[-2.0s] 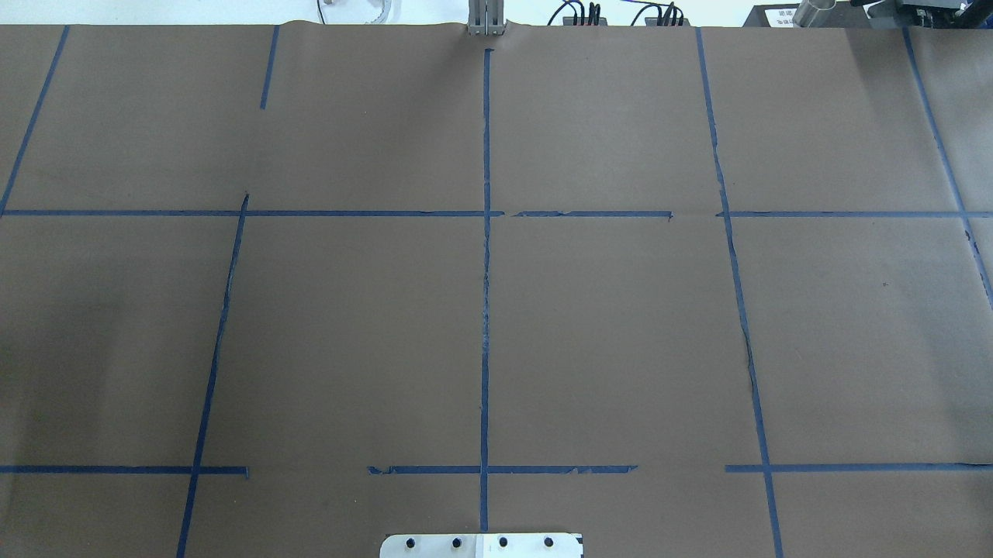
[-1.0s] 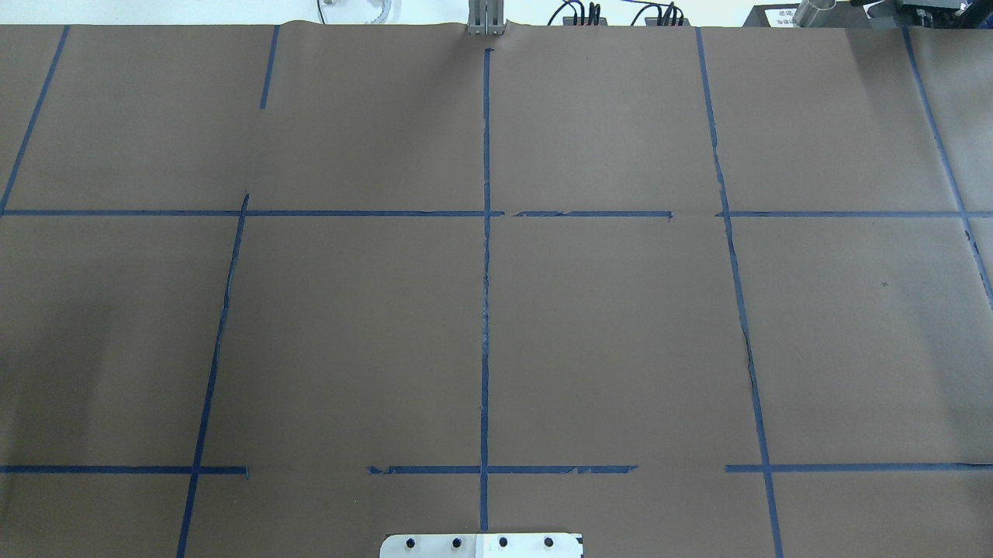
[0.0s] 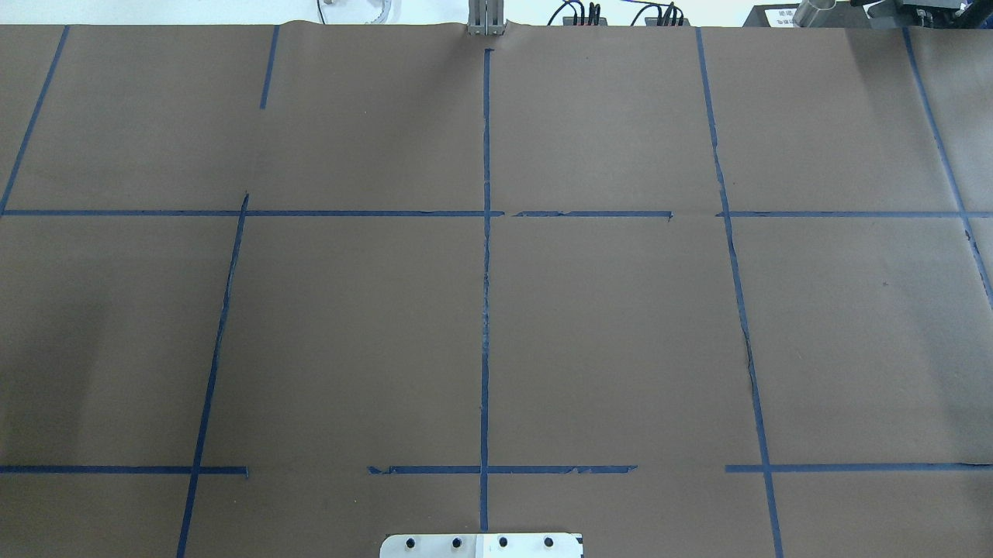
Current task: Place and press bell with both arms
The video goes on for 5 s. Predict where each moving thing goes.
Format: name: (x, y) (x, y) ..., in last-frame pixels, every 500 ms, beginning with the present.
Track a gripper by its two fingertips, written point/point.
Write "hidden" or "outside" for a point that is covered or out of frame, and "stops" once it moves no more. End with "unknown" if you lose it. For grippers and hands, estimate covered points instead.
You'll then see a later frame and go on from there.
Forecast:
blue bell with cream button: hidden hidden hidden hidden hidden hidden hidden (253, 286) (381, 271) (470, 240) (481, 237)
robot's left gripper: outside outside outside outside outside outside (87, 289)/(127, 296) (239, 297)/(282, 298) (365, 284)/(408, 280) (452, 252)/(491, 245) (468, 247)/(505, 240)

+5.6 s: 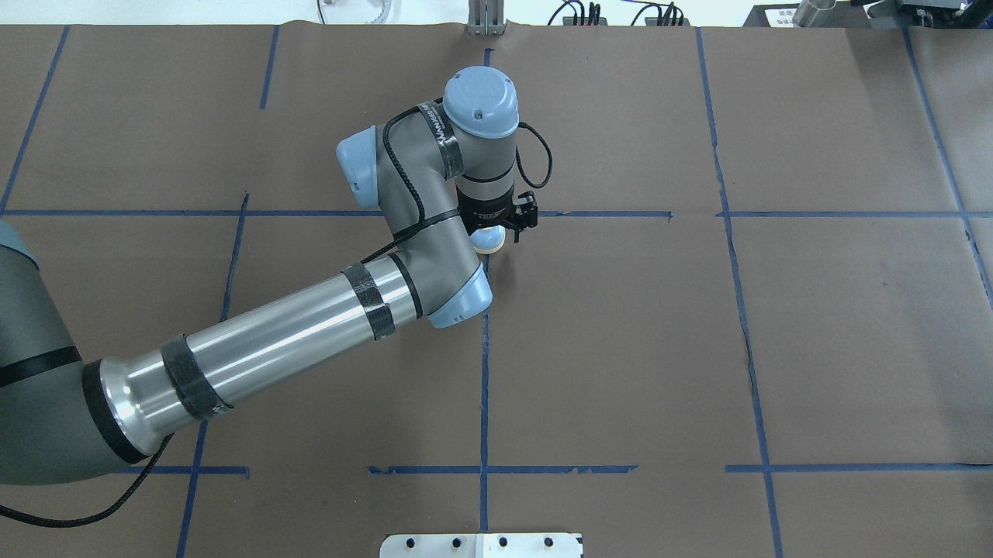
robot's left gripper: (465, 250)/(512, 241) (467, 241)/(521, 231) (419, 226)/(479, 218) (286, 229)/(351, 230) (129, 211)/(195, 225) outside/(32, 232) outside outside stops
robot's right gripper: outside outside outside outside outside (940, 194)/(991, 176) (758, 171)/(813, 163) (620, 185)/(681, 181) (508, 185)/(564, 184) (469, 192)/(500, 192) (480, 209)/(480, 209)

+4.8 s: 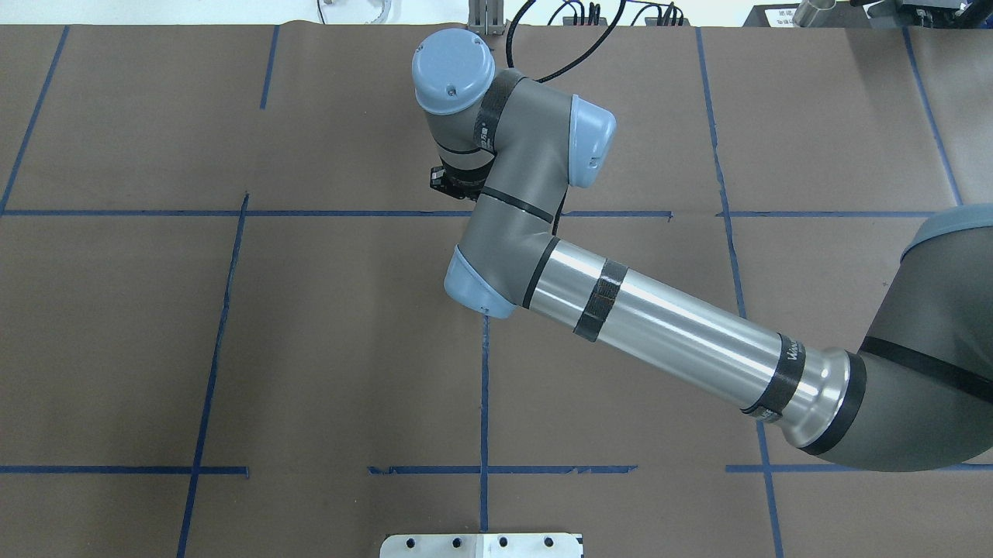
robot's right gripper: (478, 203)/(483, 203) (478, 215)/(478, 215) (480, 220)/(480, 220) (484, 224)/(484, 224) (477, 214)/(477, 214) (513, 179)/(513, 179) (637, 158)/(639, 158) (758, 150)/(789, 144) (905, 169)/(956, 156) outside outside

